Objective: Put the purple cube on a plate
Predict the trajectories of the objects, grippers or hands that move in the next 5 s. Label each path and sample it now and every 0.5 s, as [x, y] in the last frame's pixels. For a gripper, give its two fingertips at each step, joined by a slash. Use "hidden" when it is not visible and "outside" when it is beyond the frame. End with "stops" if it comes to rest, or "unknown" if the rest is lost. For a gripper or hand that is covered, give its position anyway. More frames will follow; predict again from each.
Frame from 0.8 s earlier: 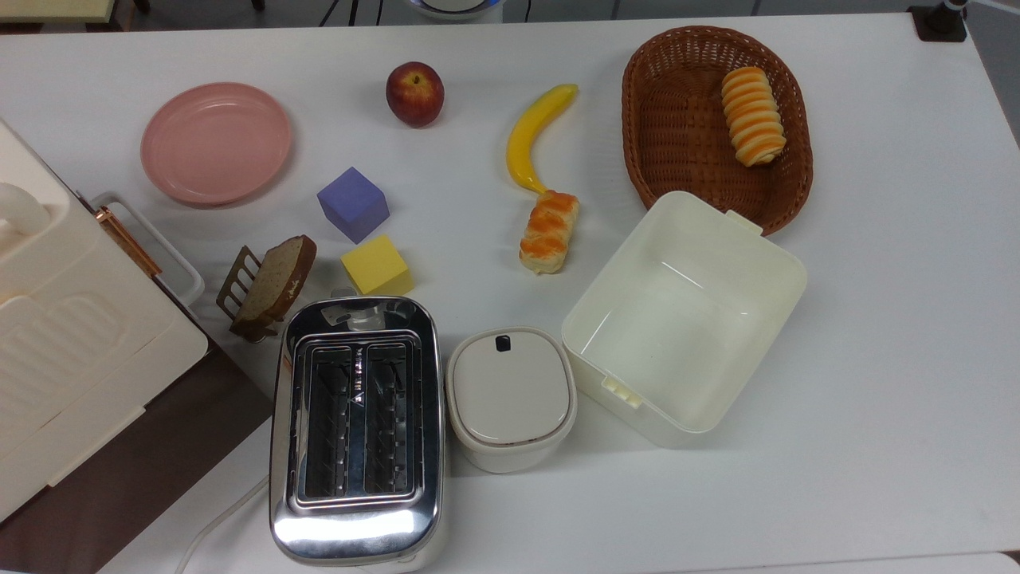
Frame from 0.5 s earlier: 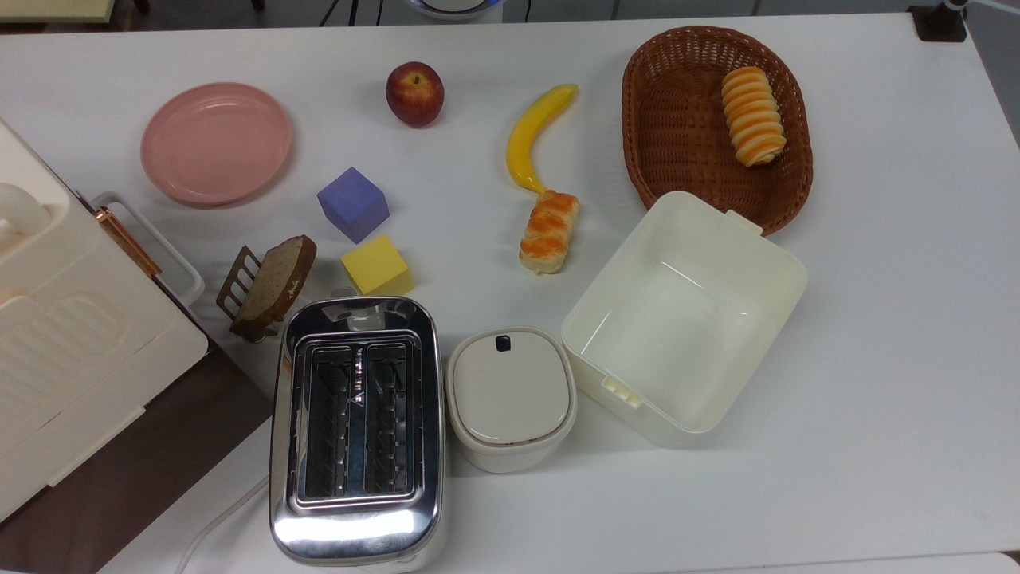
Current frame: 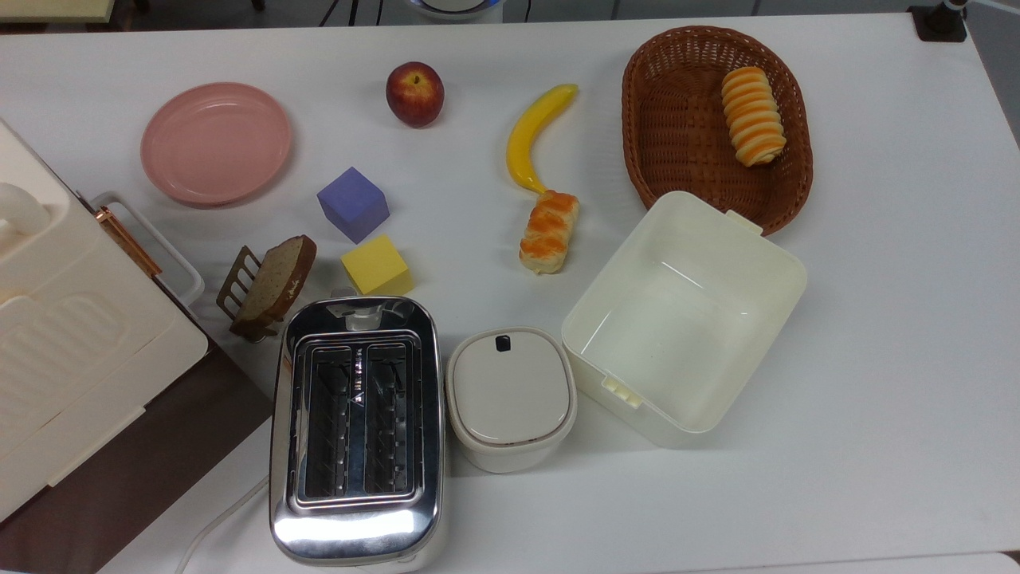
black two-finger gripper: outside outside outside [305, 85]/[389, 98] [295, 121]/[367, 143] [296, 147]/[359, 180] [304, 158]/[361, 200] [311, 158]/[362, 206] [319, 169]/[376, 214] [326, 178]/[374, 216] [328, 183]/[361, 213]

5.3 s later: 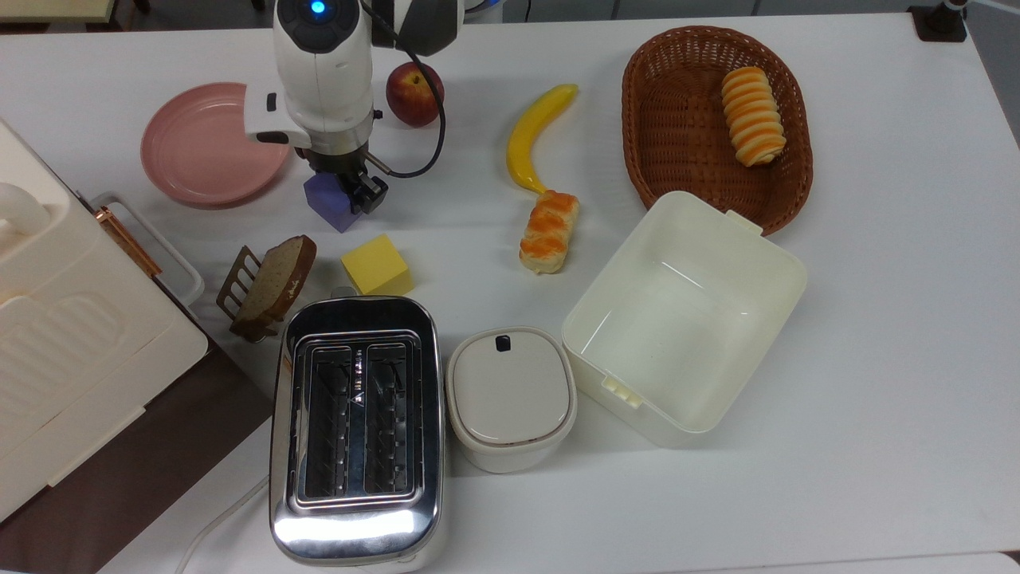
purple cube: [336, 196] [313, 177] [263, 138] [190, 102] [188, 104] [196, 110] stops
black two-finger gripper: [327, 185]/[355, 212] [302, 165]/[333, 193] [250, 123]/[283, 154] [175, 88]/[209, 118] [175, 91]/[209, 120] [176, 93]/[217, 125] [170, 87]/[227, 126] [186, 73]/[258, 115] [257, 54]/[341, 90] [287, 45]/[378, 77] outside

